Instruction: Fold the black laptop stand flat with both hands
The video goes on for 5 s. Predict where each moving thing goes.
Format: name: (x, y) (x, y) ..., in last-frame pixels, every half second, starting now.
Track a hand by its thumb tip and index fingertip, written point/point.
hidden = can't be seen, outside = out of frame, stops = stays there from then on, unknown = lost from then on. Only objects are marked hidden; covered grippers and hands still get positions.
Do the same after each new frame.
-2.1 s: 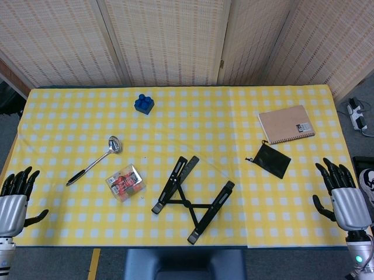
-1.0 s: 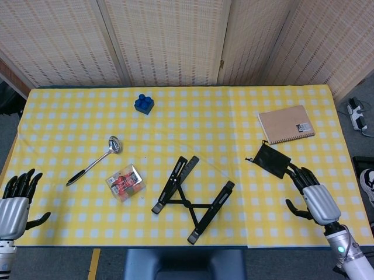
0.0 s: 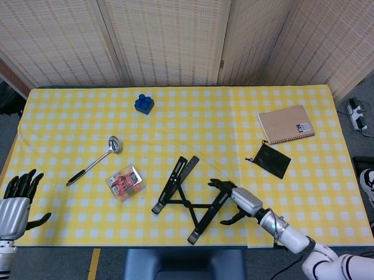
black folding laptop stand: (192, 198) (183, 191) (175, 182) (172, 180) (171, 182) stops
left robot hand: (50, 213)/(43, 174) (50, 213)/(43, 174) (50, 215)/(43, 175) (50, 215)/(43, 175) (50, 216)/(43, 176) (51, 217)/(45, 177) (53, 218)/(47, 178) (55, 218)/(49, 178) (55, 219)/(50, 178) (61, 215)/(57, 176) (80, 206)/(78, 169)
right robot hand: (220, 222)/(208, 184) (207, 206)/(195, 169) (200, 194)/(189, 156) (196, 205)/(182, 166) (191, 228)/(171, 187) (187, 237)/(169, 198) (187, 232)/(174, 196) (189, 229)/(177, 197) (189, 230)/(180, 202) (190, 233)/(179, 202) (188, 235)/(175, 196)

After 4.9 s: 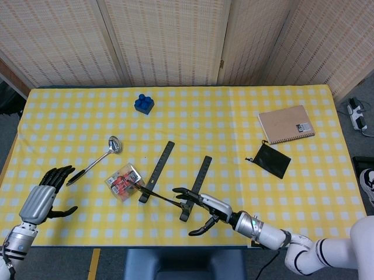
left robot hand: (77, 207)/(75, 169) (96, 200)/(96, 171) (127, 192)/(134, 174) (138, 195)/(145, 180) (140, 193)/(144, 184) (140, 191)/(143, 186) (140, 191)/(143, 186) (140, 192)/(143, 185) (138, 197)/(146, 175) (126, 195)/(135, 167) (112, 192)/(119, 162)
right robot hand: (189, 235)/(176, 197) (188, 235)/(174, 195) (195, 233)/(180, 191) (196, 230)/(182, 189) (196, 229)/(183, 188) (197, 228)/(185, 186) (198, 227)/(186, 186) (200, 228)/(187, 186) (203, 228)/(187, 184) (206, 230)/(187, 186) (195, 219)/(179, 176)

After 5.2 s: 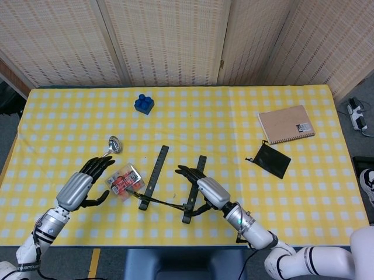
black folding laptop stand: (170, 187) (172, 184) (173, 183) (173, 183) (173, 183) (173, 183) (173, 183) (173, 183) (174, 184) (179, 186) (183, 188)
clear plastic box with red contents: (124, 182) (124, 182) (124, 182) (124, 182) (122, 181) (99, 178) (87, 176) stops
left robot hand: (108, 191)/(115, 161) (110, 190)/(117, 161) (120, 193)/(131, 163) (139, 195)/(151, 164) (137, 184)/(146, 154) (115, 177)/(122, 146) (118, 175)/(128, 146) (135, 177)/(150, 151) (143, 184)/(158, 156) (152, 195)/(169, 166) (153, 189)/(170, 162)
right robot hand: (191, 214)/(175, 171) (205, 192)/(203, 147) (214, 193)/(214, 147) (214, 199)/(212, 152) (216, 200)/(213, 153) (216, 202)/(212, 155) (218, 210)/(208, 167) (219, 217)/(203, 179) (219, 217)/(202, 181) (221, 214)/(205, 178) (224, 204)/(206, 174)

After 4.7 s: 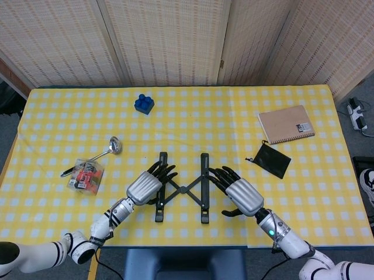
black folding laptop stand: (183, 188) (183, 188) (183, 188) (183, 188) (182, 188) (178, 191) (177, 194) stops
left robot hand: (158, 199)/(177, 173) (150, 179)/(164, 152) (153, 179)/(169, 151) (155, 179)/(171, 151) (156, 180)/(172, 152) (159, 183)/(175, 155) (161, 186)/(177, 157) (147, 179)/(158, 147) (137, 177)/(146, 143) (133, 178)/(141, 143) (131, 178)/(139, 143)
right robot hand: (222, 212)/(206, 176) (226, 197)/(206, 171) (215, 198)/(200, 179) (206, 199)/(195, 185) (201, 202)/(189, 189) (193, 204)/(182, 192) (184, 208)/(172, 196) (174, 210)/(160, 202) (170, 209)/(155, 202) (178, 209)/(154, 201) (176, 209)/(156, 201)

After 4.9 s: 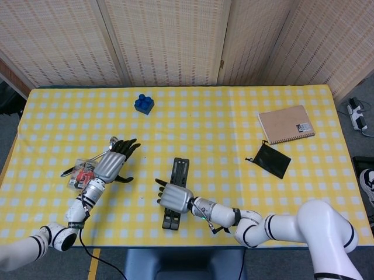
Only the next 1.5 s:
left robot hand: (133, 178)/(140, 144) (126, 174)/(133, 140) (89, 172)/(88, 136) (56, 190)/(43, 153)
right robot hand: (178, 209)/(158, 201) (169, 209)/(148, 198) (225, 190)/(205, 161) (296, 198)/(299, 159)

